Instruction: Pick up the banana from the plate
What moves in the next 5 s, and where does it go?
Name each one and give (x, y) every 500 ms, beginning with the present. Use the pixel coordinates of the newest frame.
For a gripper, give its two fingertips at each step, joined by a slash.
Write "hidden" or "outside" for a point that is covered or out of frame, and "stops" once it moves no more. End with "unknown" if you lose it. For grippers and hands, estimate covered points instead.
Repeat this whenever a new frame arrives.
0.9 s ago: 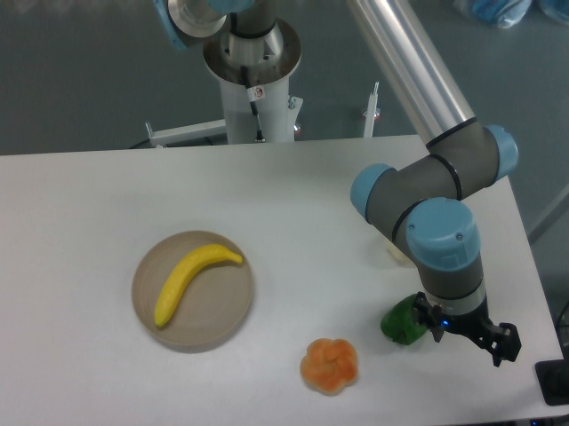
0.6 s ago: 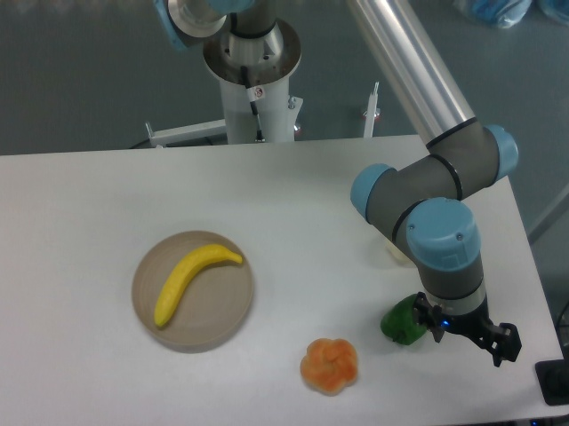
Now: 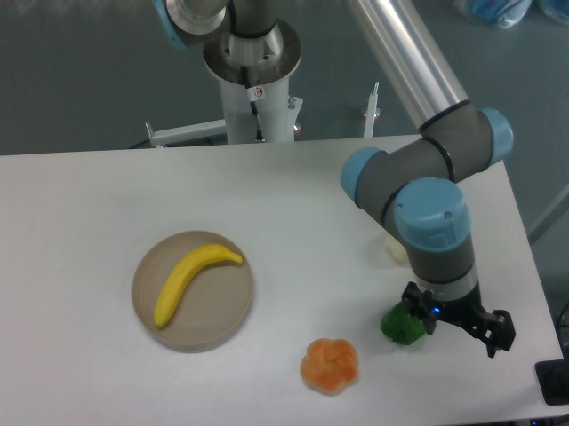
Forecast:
yellow banana: (188, 275) (188, 275) (188, 275) (188, 275) (188, 275) (188, 275) (188, 275) (188, 274) (197, 277) (245, 283) (319, 280)
gripper: (494, 351)/(437, 330) (426, 332)/(369, 318) (299, 293)/(252, 274) (230, 285)/(189, 261) (205, 275)/(169, 249) (208, 278)/(173, 253) (205, 277)/(169, 254) (193, 273)/(182, 265) (194, 275)/(184, 268) (253, 282)/(242, 276) (347, 277)/(335, 272)

